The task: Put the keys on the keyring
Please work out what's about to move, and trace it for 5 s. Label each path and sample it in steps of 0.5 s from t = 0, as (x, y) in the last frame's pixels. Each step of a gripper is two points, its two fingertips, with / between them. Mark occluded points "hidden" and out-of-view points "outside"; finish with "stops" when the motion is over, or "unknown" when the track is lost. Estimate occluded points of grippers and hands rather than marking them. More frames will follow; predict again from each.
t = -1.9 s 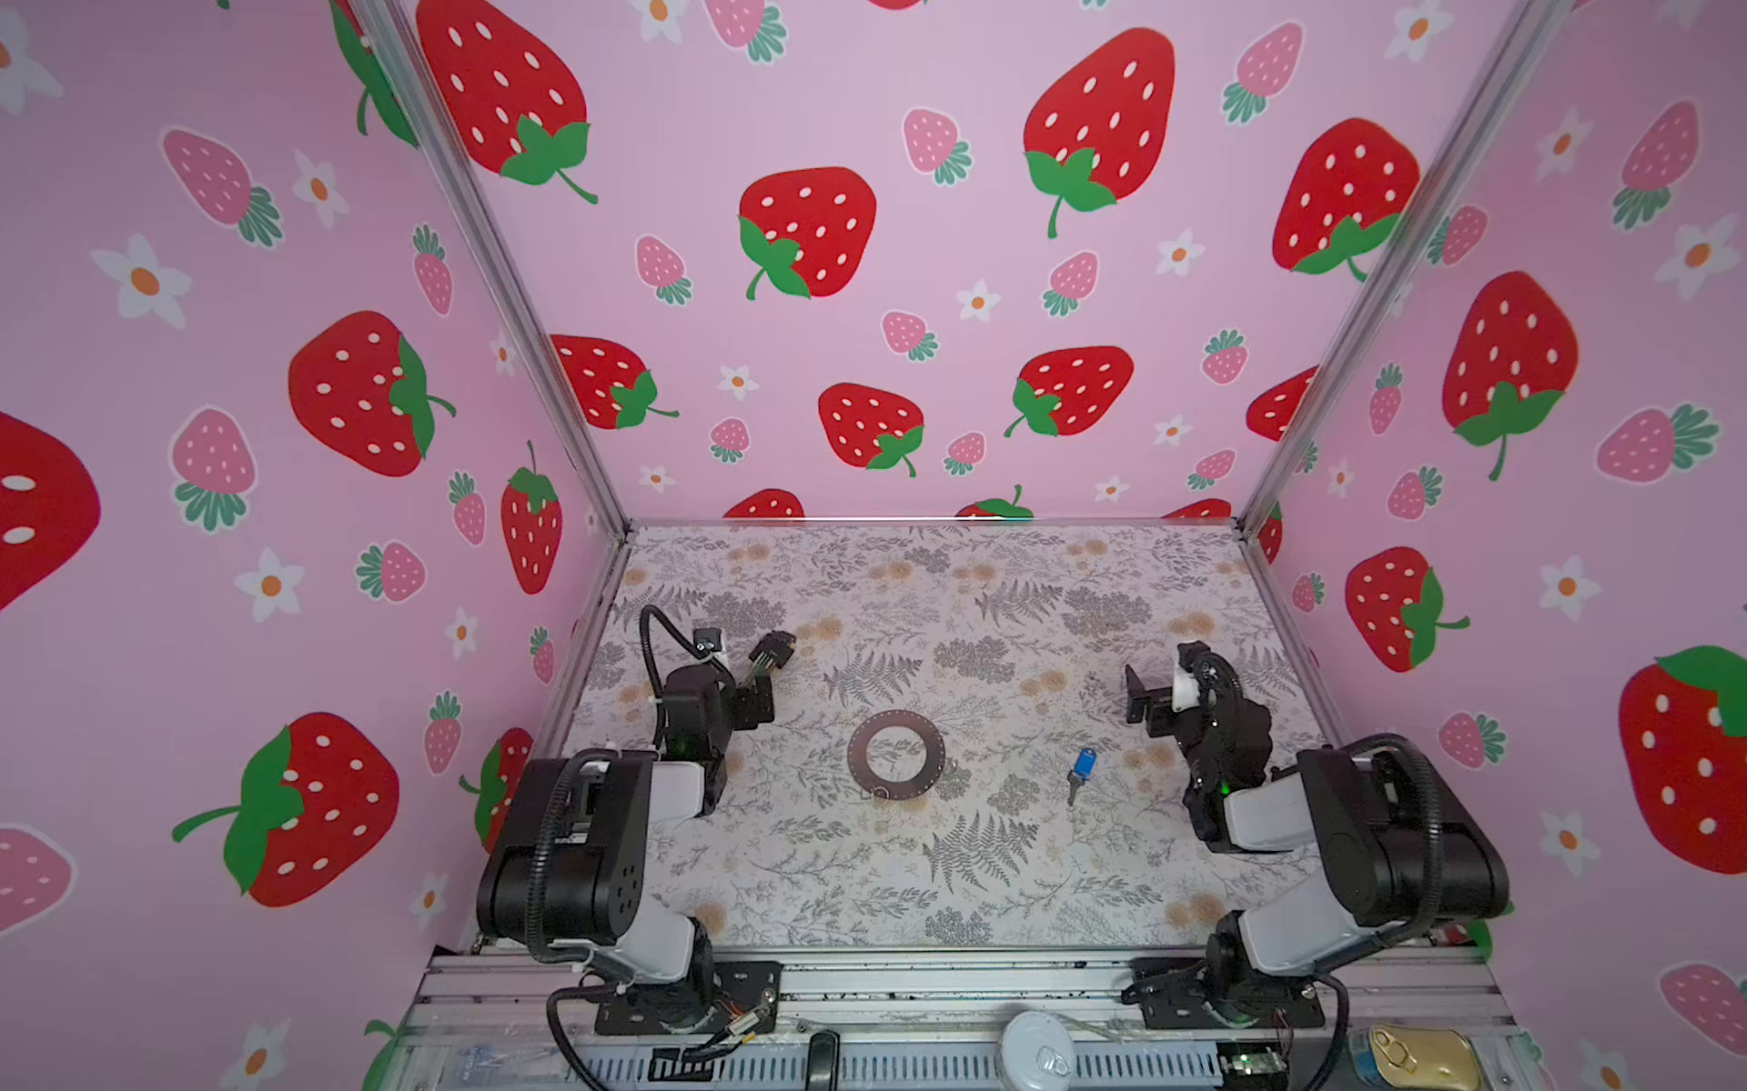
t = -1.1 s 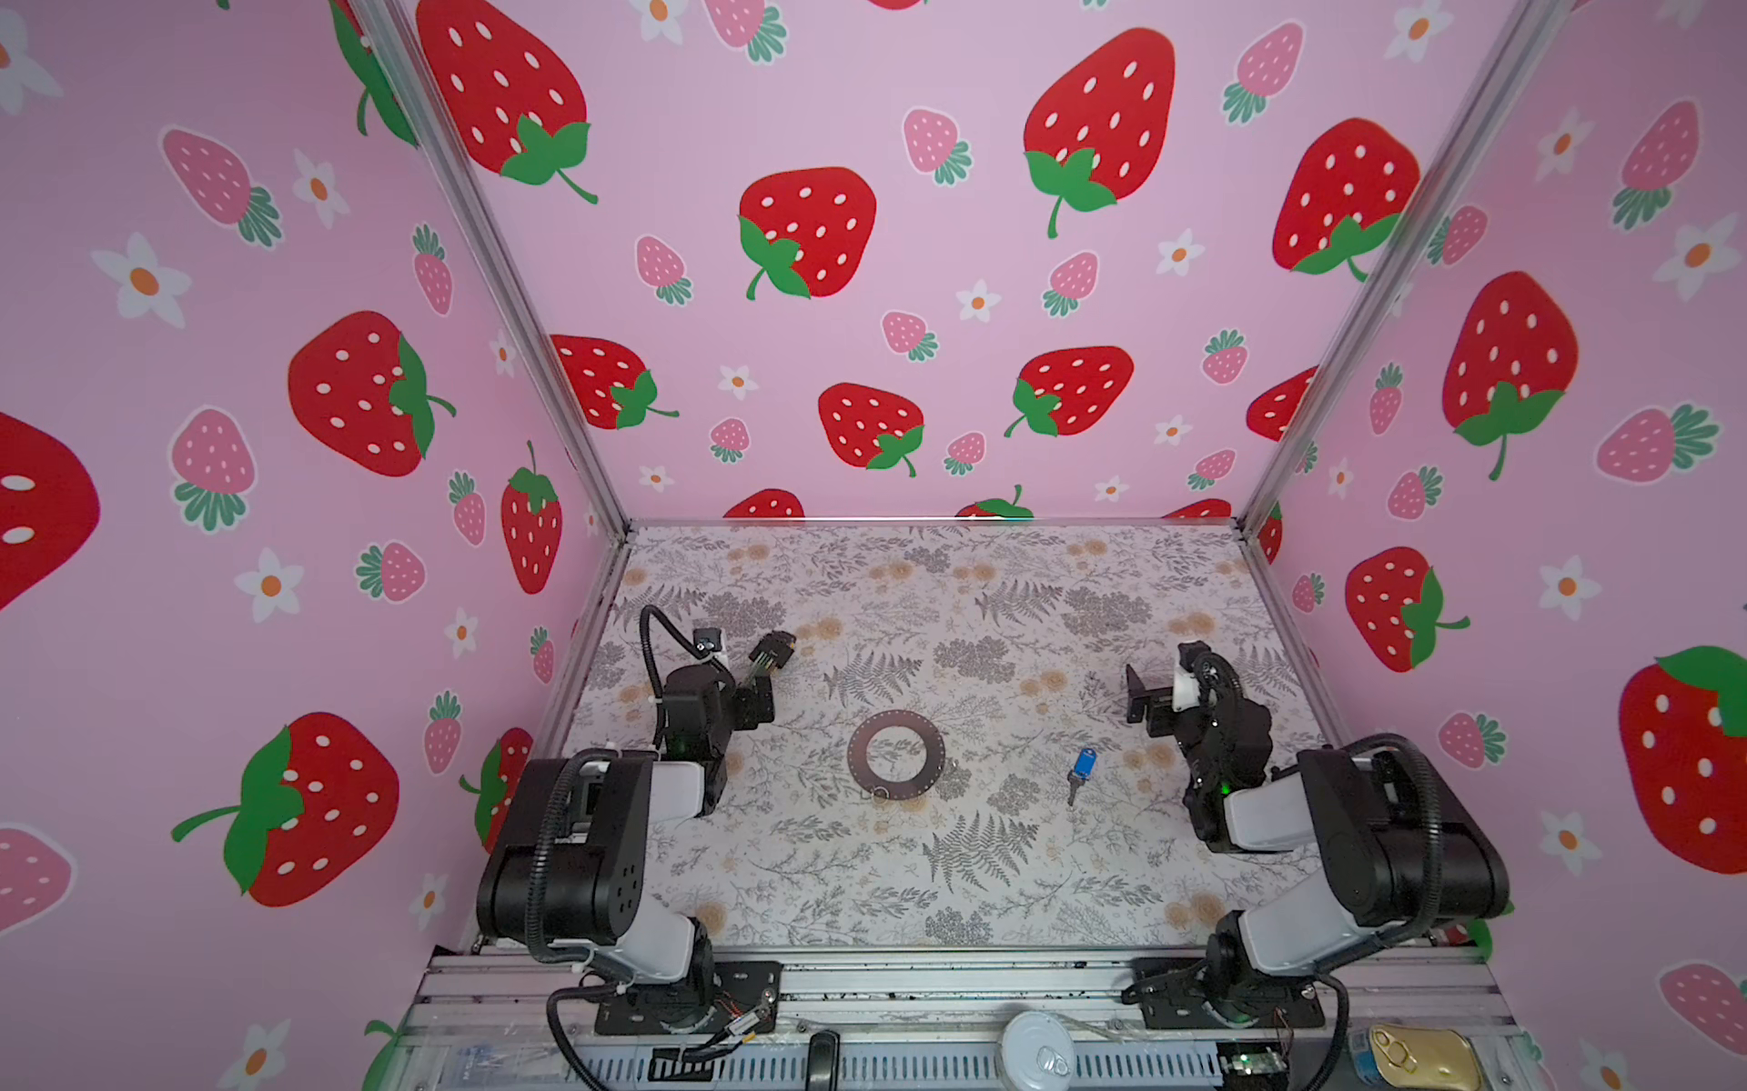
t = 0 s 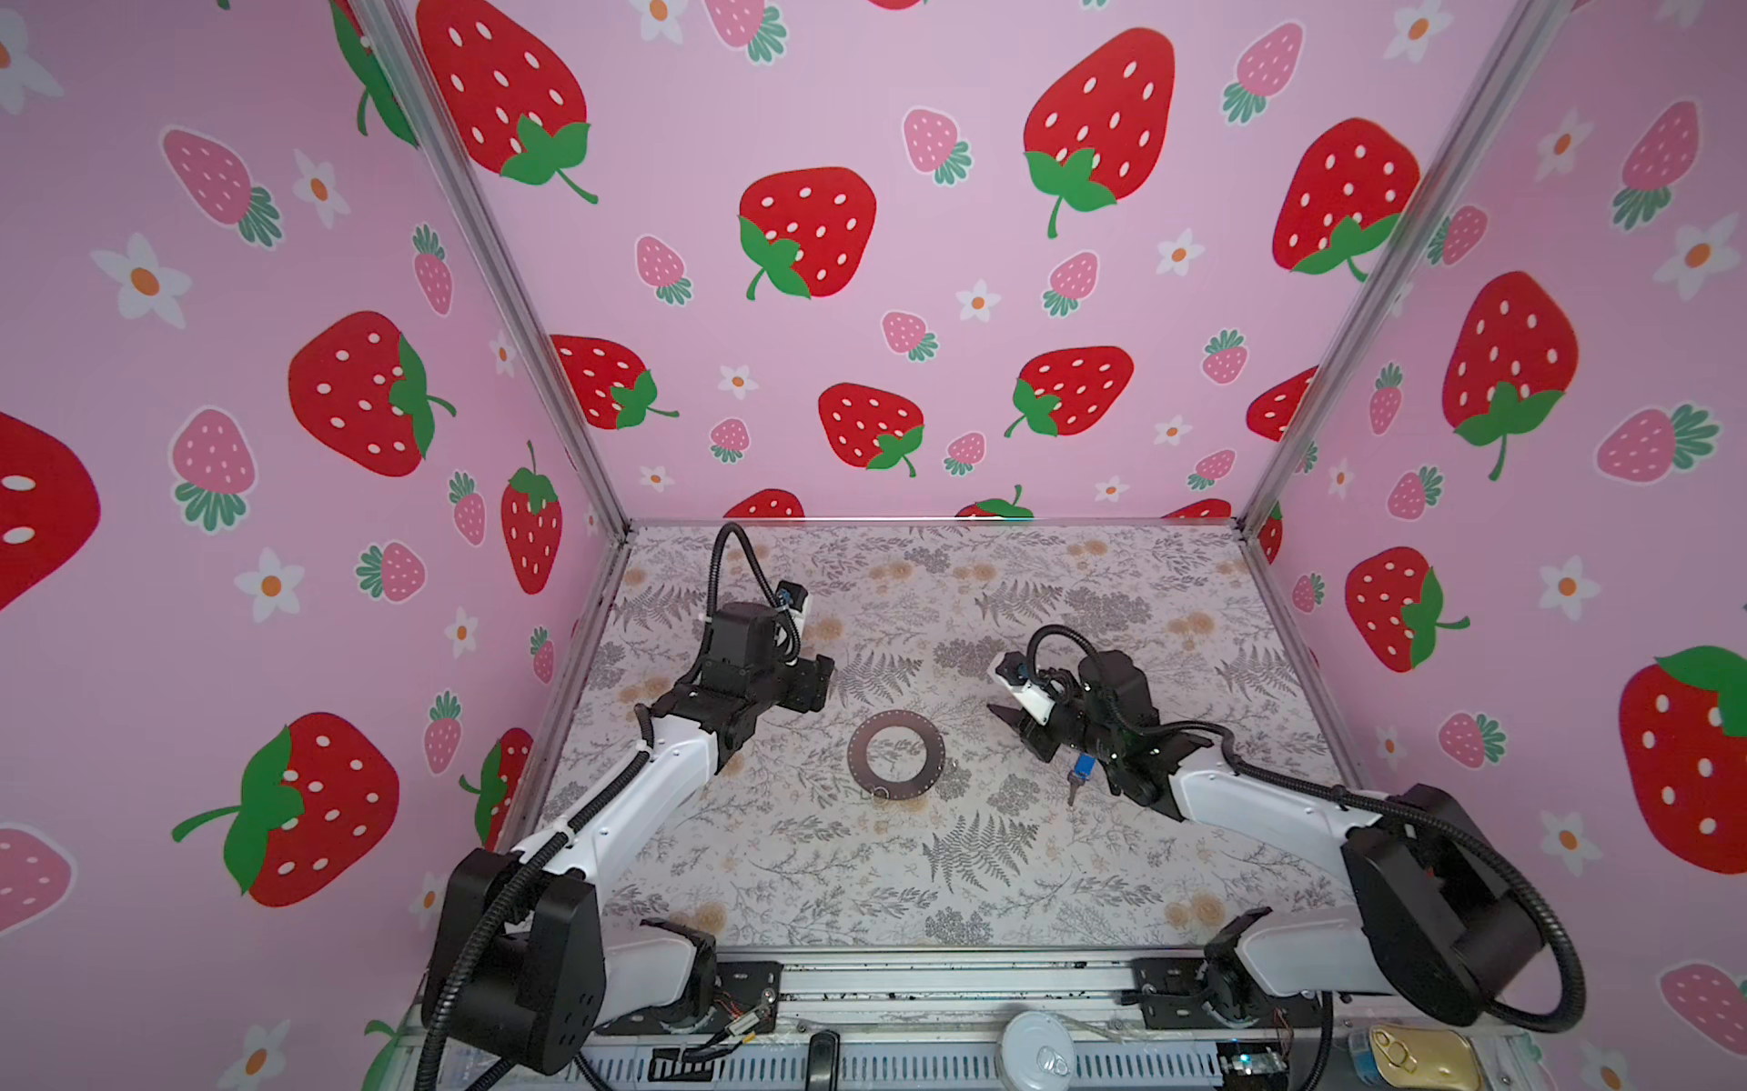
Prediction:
large metal keyring disc: (895, 753) (895, 753) (895, 753) (895, 753) (895, 753) (895, 753) (895, 753) (901, 745) (957, 750) (953, 776) (932, 793)
robot's left gripper: (782, 644)/(830, 659) (785, 644)/(824, 655) (785, 646)/(824, 656) (785, 646)/(825, 656) (785, 646)/(824, 656) (783, 646)/(822, 655) (784, 646)/(821, 655) (792, 643)/(823, 651) (848, 670)/(868, 690) (885, 723)/(895, 748) (908, 749)/(913, 769)
robot's right gripper: (991, 698)/(1007, 678) (953, 731)/(958, 720) (947, 755)/(953, 746) (945, 761)/(953, 753) (939, 767)/(944, 761) (941, 768)/(945, 763) (943, 766)/(945, 765) (946, 743)/(946, 743) (952, 711)/(952, 711) (959, 729)/(959, 728) (946, 750)/(946, 749)

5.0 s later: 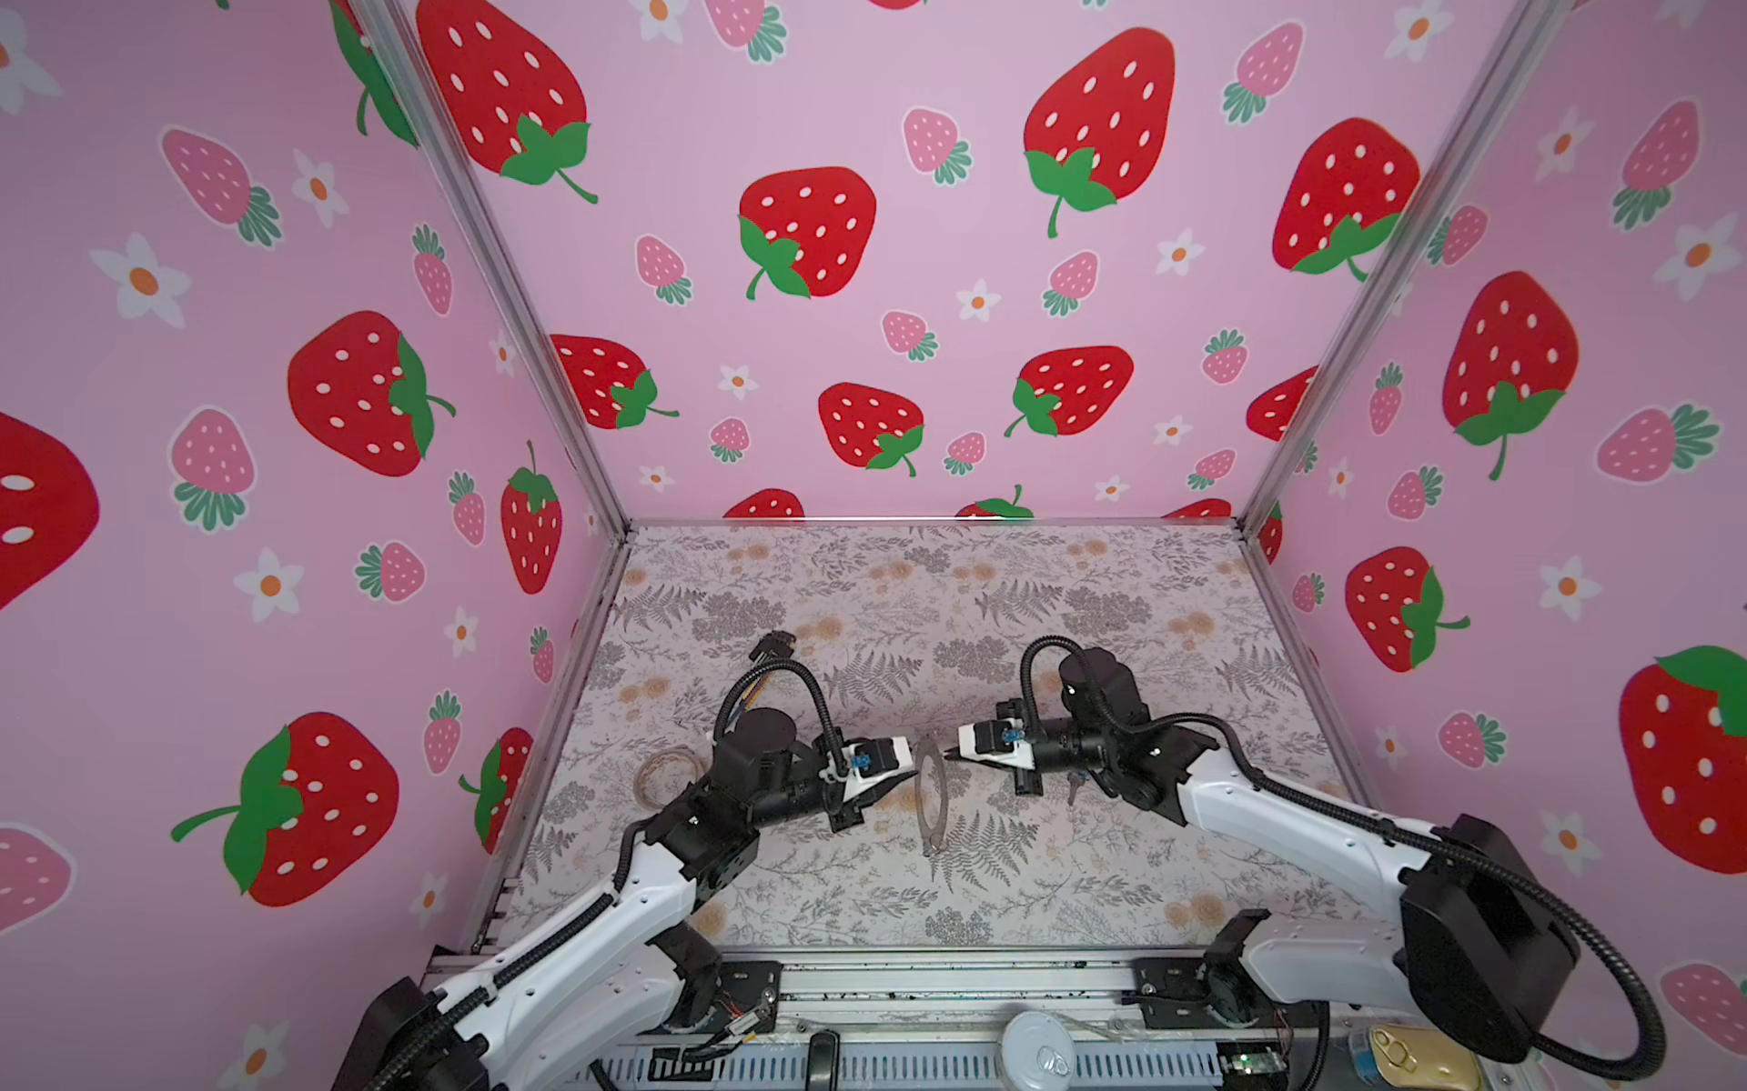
large metal keyring disc: (931, 794) (941, 789) (938, 792) (936, 794) (941, 793) (947, 782) (949, 778) stops
robot's left gripper: (910, 750)/(915, 770) (921, 755)/(925, 773) (932, 756)/(935, 770) (939, 756)/(940, 758) (943, 762)/(943, 762) (951, 744)/(952, 745) (953, 745)/(953, 746) (954, 748)/(954, 749) (942, 733)/(946, 753) (934, 725)/(938, 744) (949, 726)/(952, 744)

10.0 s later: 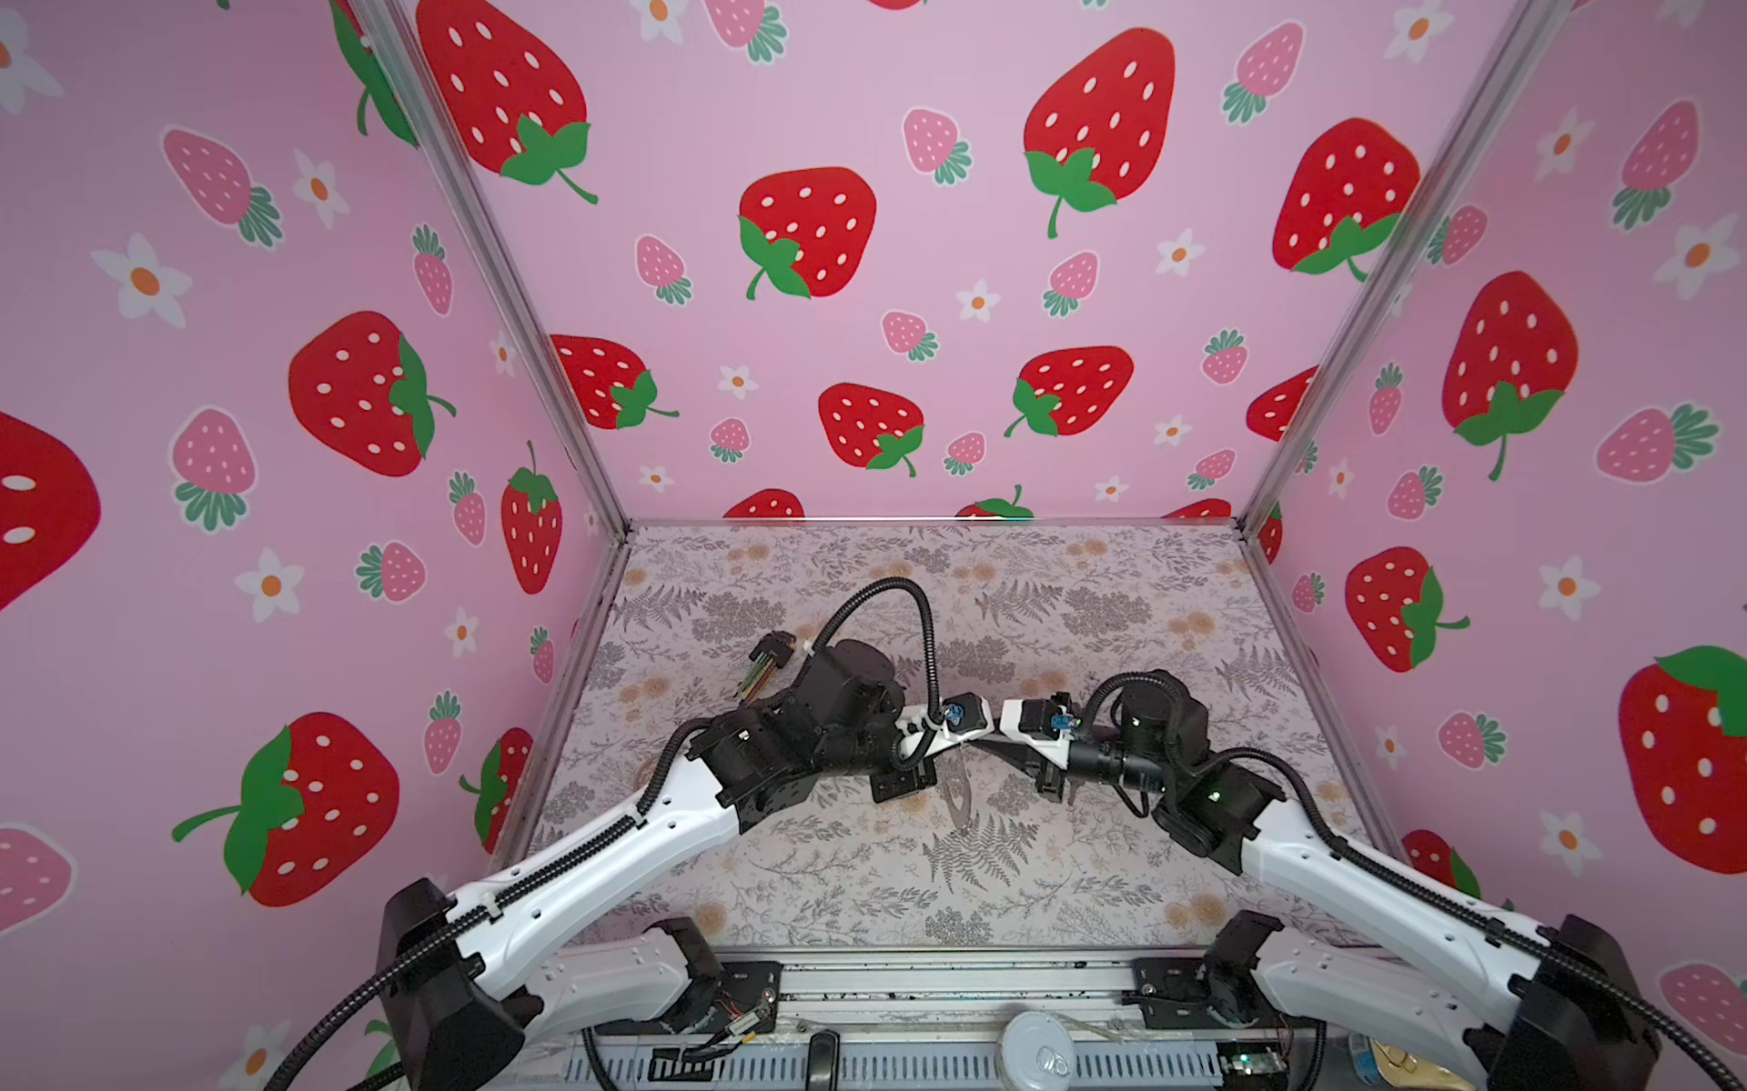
robot's left gripper: (959, 741)/(959, 741) (965, 733)/(965, 734) (967, 737)/(967, 737) (936, 713)/(942, 730) (949, 724)/(953, 739) (948, 728)/(952, 746) (955, 745)/(957, 759) stops

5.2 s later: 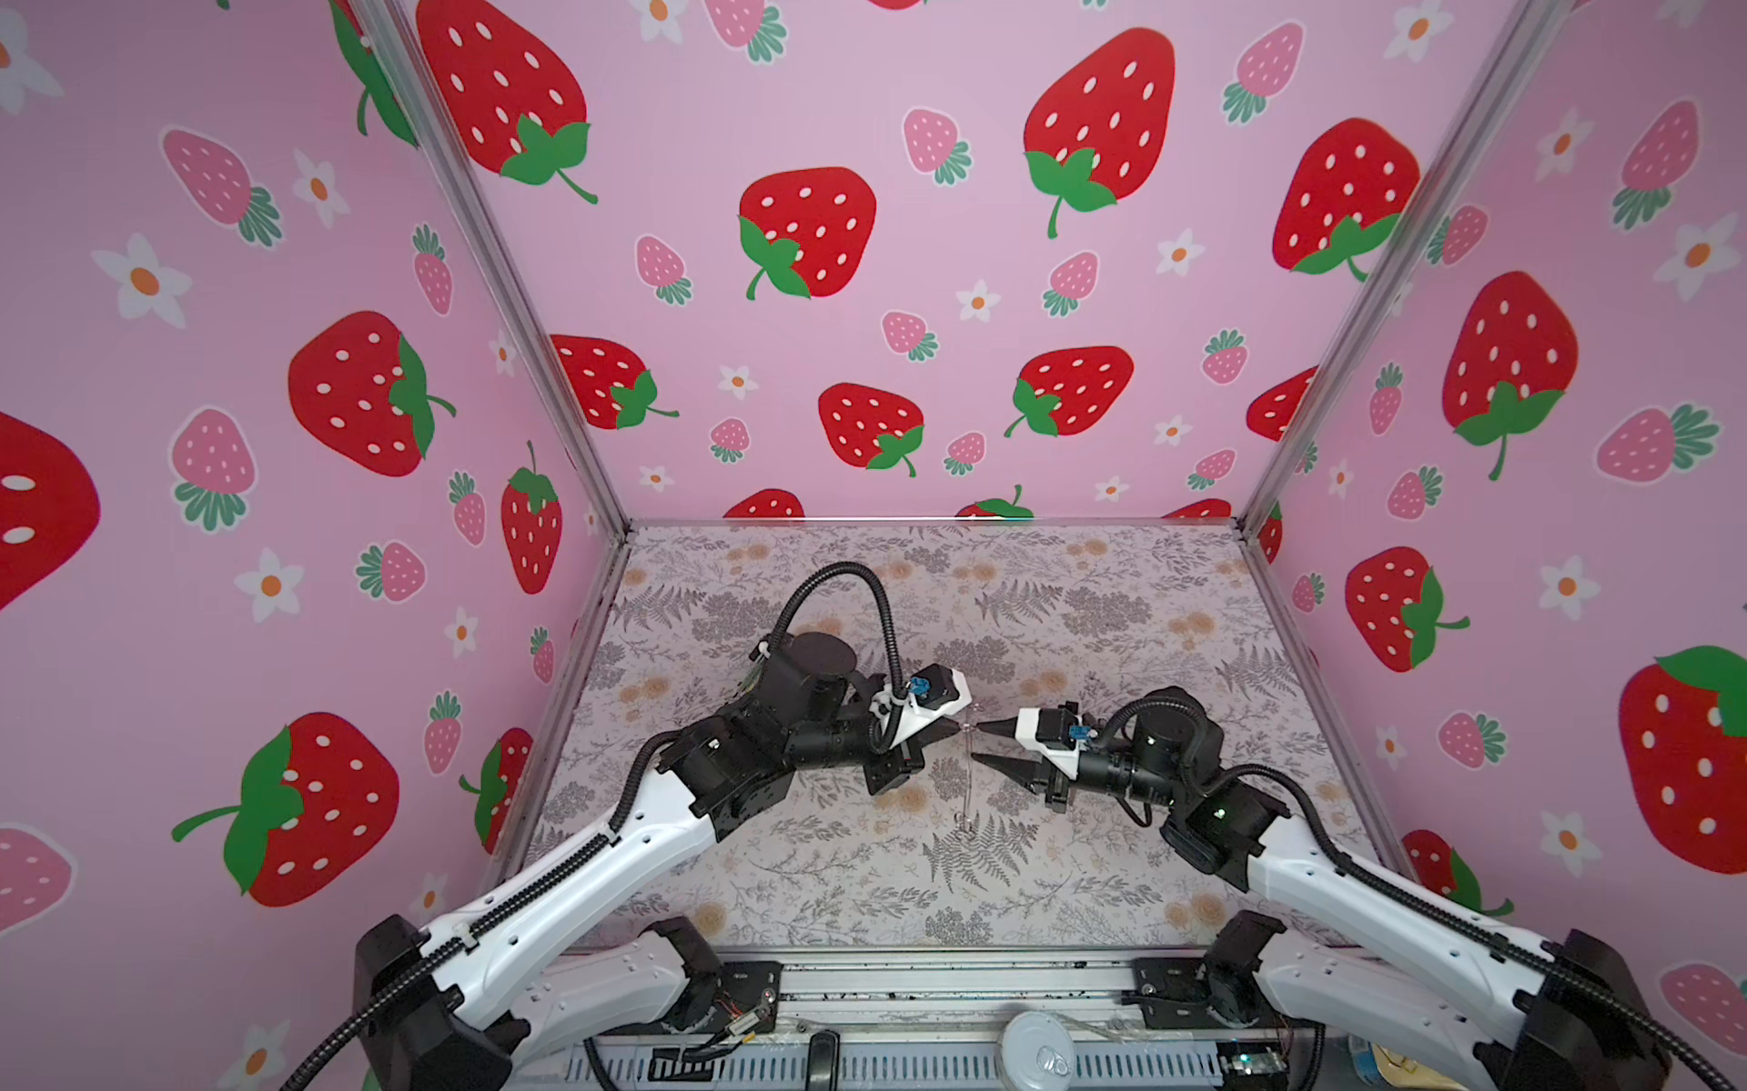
robot's left gripper: (958, 727)/(958, 728) (953, 738)/(953, 738) (954, 738)/(954, 738) (941, 728)/(944, 737) (927, 731)/(930, 744) (938, 736)/(941, 753) (946, 747)/(946, 749) stops
robot's right gripper: (973, 752)/(979, 726) (971, 742)/(975, 727) (966, 738)/(966, 735) (964, 736)/(964, 736) (962, 740)/(962, 739) (959, 743)/(959, 743) stops

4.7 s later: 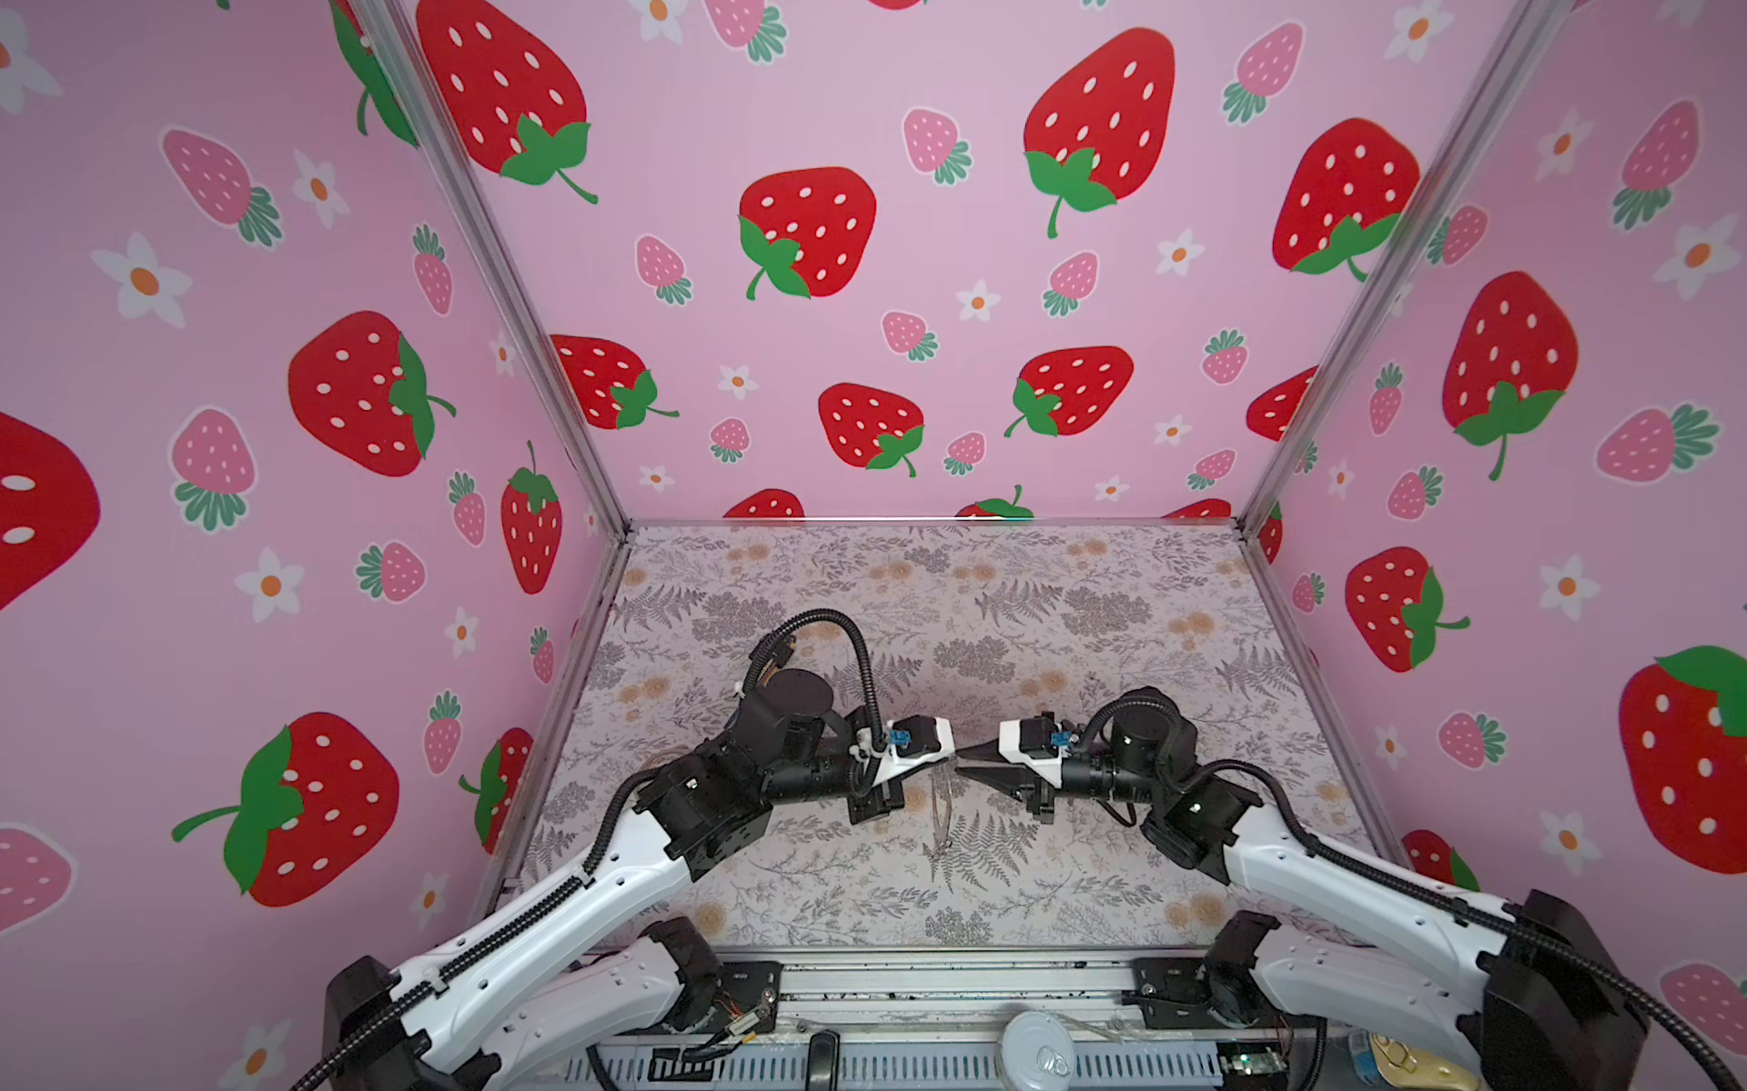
robot's right gripper: (956, 766)/(957, 752) (951, 762)/(952, 755) (950, 759)/(950, 759) (950, 759)/(950, 759) (950, 759)/(950, 759) (966, 764)/(972, 731) (1019, 714)/(1041, 705) (1053, 739)/(1074, 740) (1069, 758)/(1090, 759) stops

